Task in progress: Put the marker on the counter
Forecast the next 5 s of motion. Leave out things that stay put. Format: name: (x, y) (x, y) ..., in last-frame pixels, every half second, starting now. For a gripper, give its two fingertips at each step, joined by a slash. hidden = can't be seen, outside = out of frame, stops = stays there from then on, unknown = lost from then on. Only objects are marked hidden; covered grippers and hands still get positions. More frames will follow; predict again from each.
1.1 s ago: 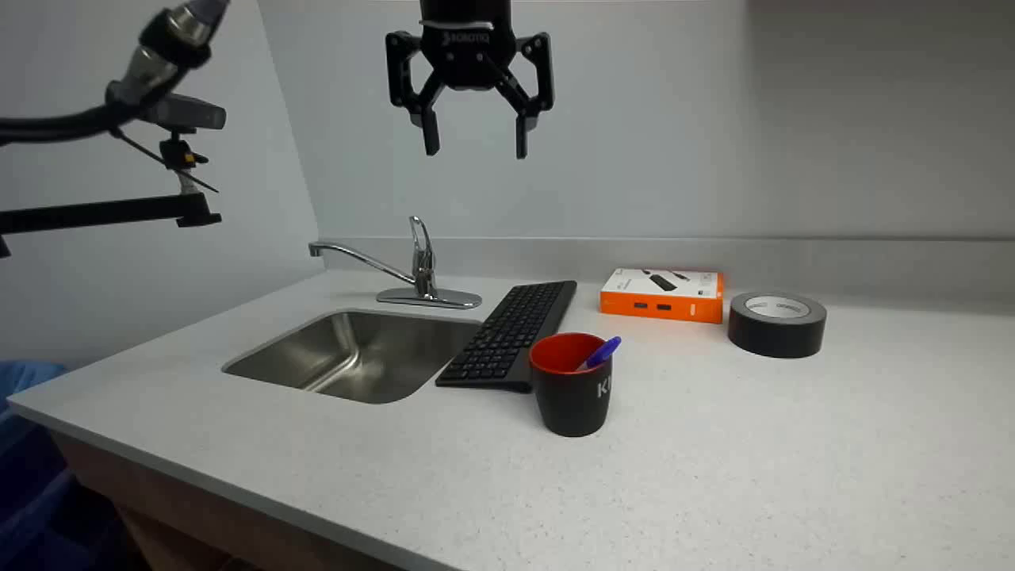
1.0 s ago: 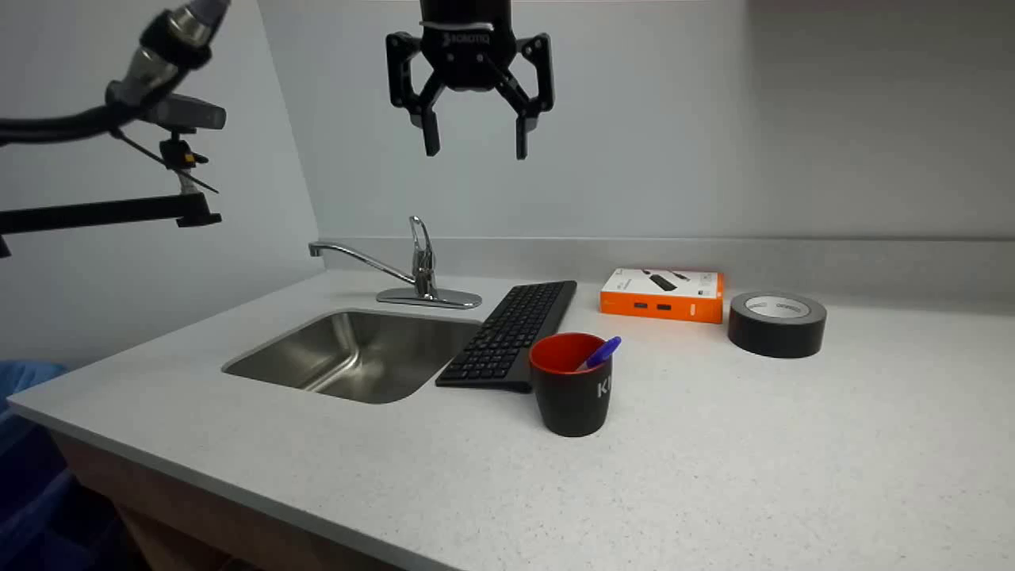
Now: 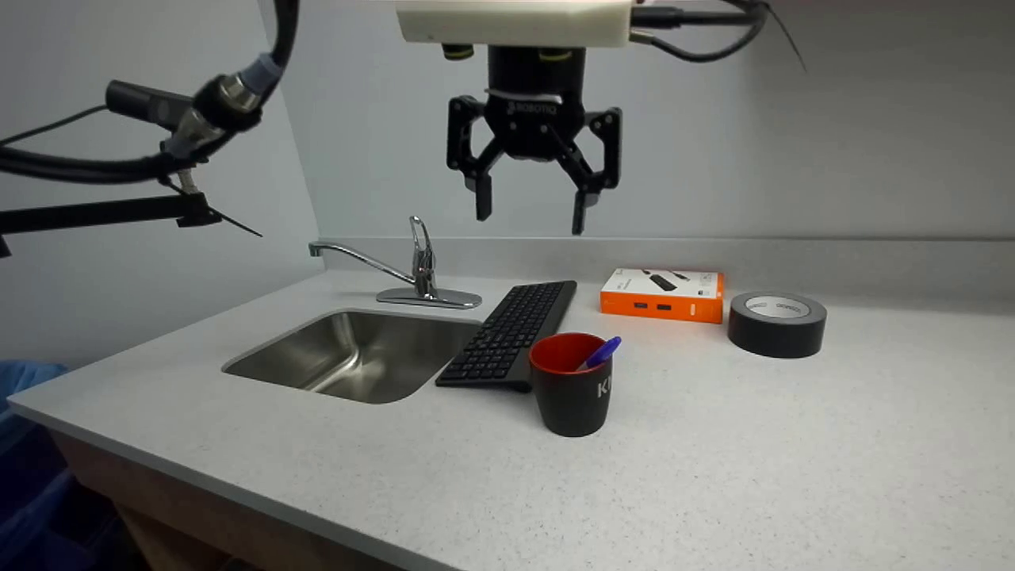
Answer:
blue-capped marker: (585, 368) (585, 368) (585, 368) (585, 368) (585, 368) (585, 368) (589, 362) (616, 315) (691, 275) (797, 261) (802, 312)
black two-finger gripper: (484, 219)/(577, 233) (561, 278)/(666, 305) (561, 285)/(665, 312) (579, 314)/(680, 347) (577, 331)/(653, 363) (576, 348)/(627, 380) (588, 353)/(606, 366) (613, 308)/(628, 316) (683, 272)/(704, 278) (785, 264)/(810, 266) (759, 304)/(806, 309)

